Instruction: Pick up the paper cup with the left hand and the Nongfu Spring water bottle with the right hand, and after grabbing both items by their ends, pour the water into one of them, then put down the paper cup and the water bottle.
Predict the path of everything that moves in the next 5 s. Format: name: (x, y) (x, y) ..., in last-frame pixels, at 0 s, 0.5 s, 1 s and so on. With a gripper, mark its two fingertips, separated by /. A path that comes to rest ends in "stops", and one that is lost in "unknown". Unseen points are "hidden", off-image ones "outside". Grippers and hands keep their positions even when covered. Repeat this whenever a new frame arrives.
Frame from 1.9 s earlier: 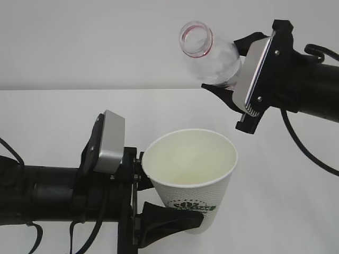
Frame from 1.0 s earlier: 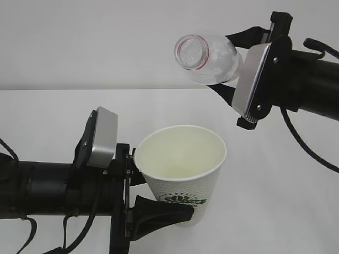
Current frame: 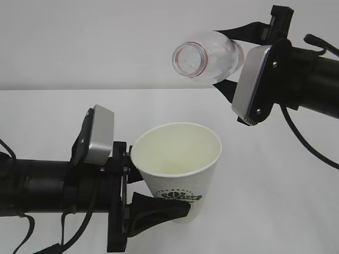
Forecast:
robot's left gripper: (180, 173)/(188, 202) (181, 179)/(187, 211) (181, 177)/(188, 209) (181, 177)/(188, 209) (181, 178)/(188, 210) (181, 178)/(188, 210) (181, 178)/(188, 210) (181, 177)/(188, 208) (181, 173)/(188, 204) stops
robot's right gripper: (204, 73)/(214, 38) (205, 72)/(213, 37) (205, 69)/(212, 34) (205, 67)/(212, 32) (208, 62)/(215, 27) (208, 56)/(215, 20) stops

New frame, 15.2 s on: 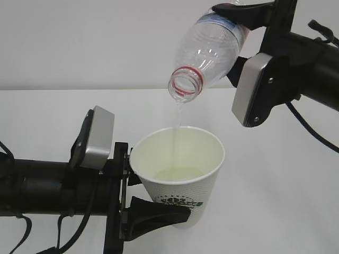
robot's right gripper: (209, 48)/(216, 12) (209, 48)/(216, 12) (209, 48)/(216, 11) (209, 48)/(216, 11) (209, 48)/(216, 11) (209, 47)/(216, 11) (209, 47)/(216, 11) (209, 45)/(216, 8) (209, 43)/(216, 6) (209, 42)/(216, 5) (208, 39)/(216, 1)

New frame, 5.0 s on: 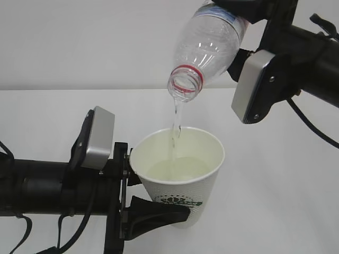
clear plastic water bottle with red label: (210, 40) (210, 40) (210, 40) (210, 40) (210, 40) (210, 40) (211, 39) (211, 39) (212, 38) (213, 36) (215, 30)

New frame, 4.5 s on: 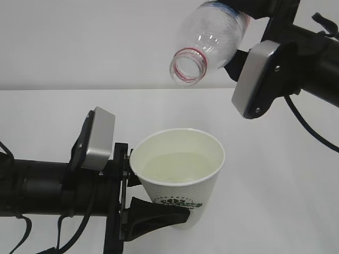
clear plastic water bottle with red label: (213, 35) (215, 30) (216, 25) (218, 21) (221, 16) (223, 10) (225, 6) (227, 3) (230, 1) (231, 0) (233, 0)
robot's right gripper: (207, 39)/(218, 0) (206, 39)/(219, 0) (205, 39)/(220, 0) (204, 39)/(221, 1) (204, 38)/(222, 1) (203, 38)/(223, 2) (202, 37)/(223, 3) (202, 36)/(224, 4) (201, 34)/(224, 6) (201, 32)/(224, 8) (201, 29)/(224, 9)

